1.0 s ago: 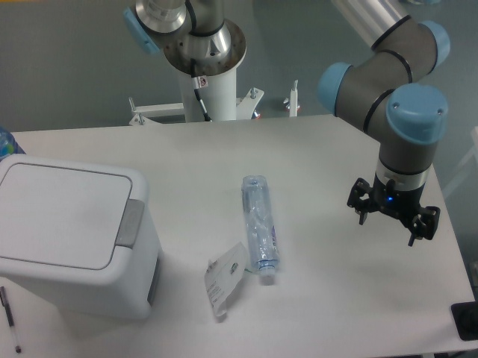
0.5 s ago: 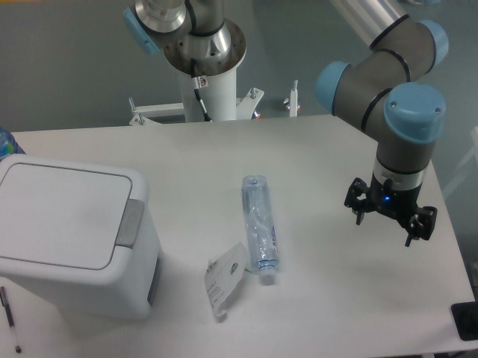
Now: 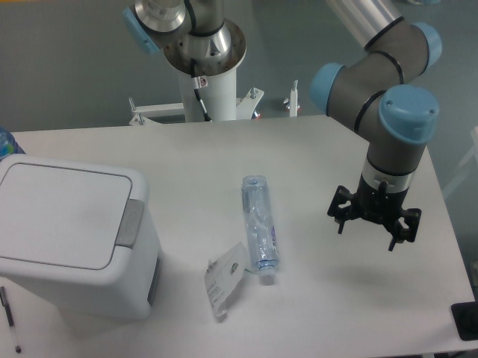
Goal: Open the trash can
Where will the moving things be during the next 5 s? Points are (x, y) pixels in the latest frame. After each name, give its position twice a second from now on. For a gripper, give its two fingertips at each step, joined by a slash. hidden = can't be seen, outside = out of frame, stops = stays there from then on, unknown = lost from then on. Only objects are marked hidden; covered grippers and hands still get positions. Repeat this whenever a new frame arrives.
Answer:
white trash can lid: (61, 216) (61, 216) (61, 216) (61, 216) (61, 216) (61, 216) (61, 216) (61, 216) (49, 207) (7, 181) (3, 189)
gripper: (389, 245)/(343, 230) (373, 253)/(325, 245) (333, 258)/(282, 248) (275, 260)/(222, 246) (210, 247)/(153, 227) (196, 245)/(141, 223) (198, 249)/(143, 227) (192, 251)/(138, 229) (193, 253)/(139, 231) (194, 253)/(140, 232) (197, 254)/(142, 232)

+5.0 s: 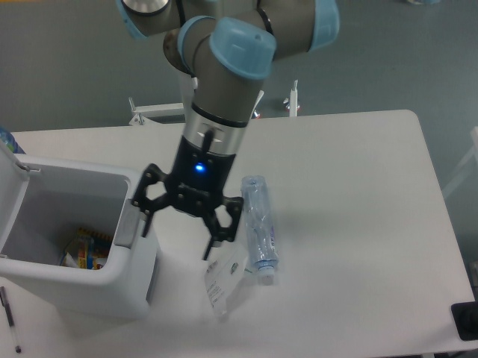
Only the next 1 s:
gripper: (197, 254)/(142, 232) (301, 265)/(248, 256) (349, 269)/(298, 260)

